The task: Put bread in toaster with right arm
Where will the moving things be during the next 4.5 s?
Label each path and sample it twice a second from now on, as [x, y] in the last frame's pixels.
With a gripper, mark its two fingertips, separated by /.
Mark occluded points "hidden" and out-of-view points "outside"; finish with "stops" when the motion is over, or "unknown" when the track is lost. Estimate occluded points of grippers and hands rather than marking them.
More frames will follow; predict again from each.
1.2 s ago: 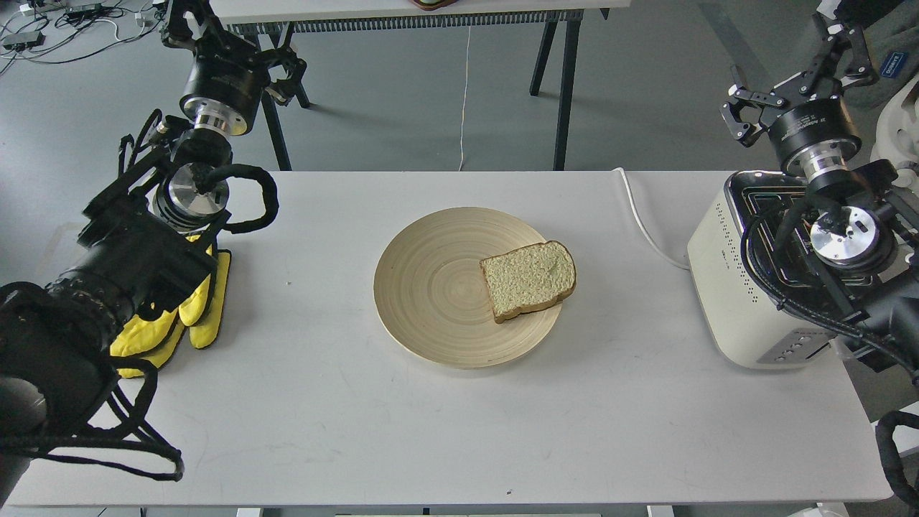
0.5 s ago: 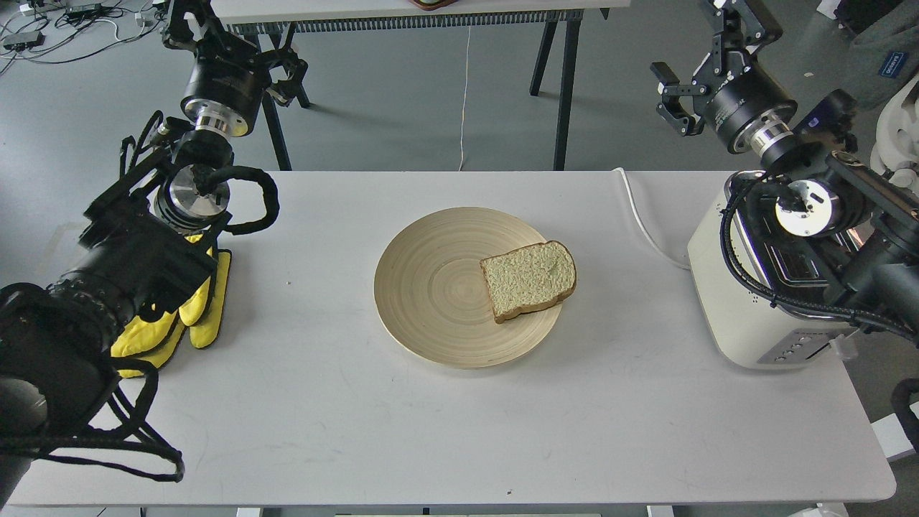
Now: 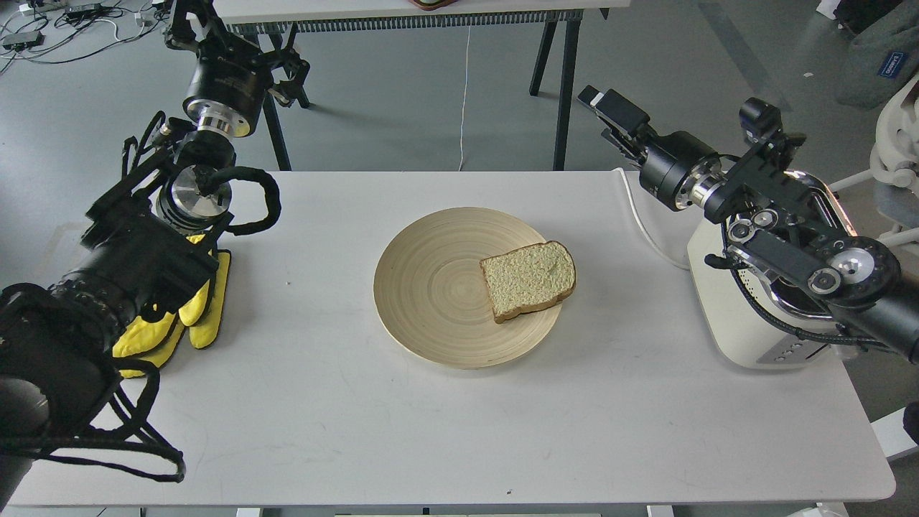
slice of bread: [527, 280] [527, 280] [526, 280] [526, 280] [518, 280] [582, 204] [760, 122] [834, 190] [831, 209] [809, 224]
robot's right gripper: [587, 95]/[609, 128] [558, 214]/[589, 219] [553, 241]/[584, 241] [550, 256]/[570, 257] [555, 255]/[559, 255] [612, 172]/[617, 172] [823, 78]/[828, 78] [884, 144]/[891, 144] [881, 169]/[895, 169] [818, 102]/[873, 116]

